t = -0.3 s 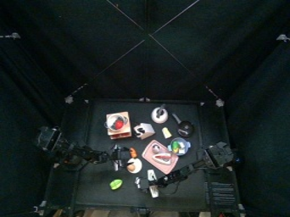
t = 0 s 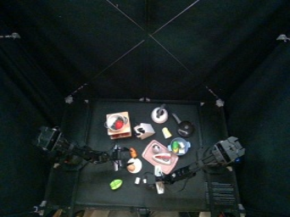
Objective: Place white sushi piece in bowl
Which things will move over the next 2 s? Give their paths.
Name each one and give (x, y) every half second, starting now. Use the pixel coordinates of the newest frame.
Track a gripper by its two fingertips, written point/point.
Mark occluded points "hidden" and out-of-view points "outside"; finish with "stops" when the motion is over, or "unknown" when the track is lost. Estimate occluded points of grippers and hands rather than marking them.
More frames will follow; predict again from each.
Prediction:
white sushi piece: (145, 181) (165, 155) (176, 143) stops
right gripper: (145, 184)/(145, 178) (164, 158)/(165, 152) (174, 145)/(178, 140) stops

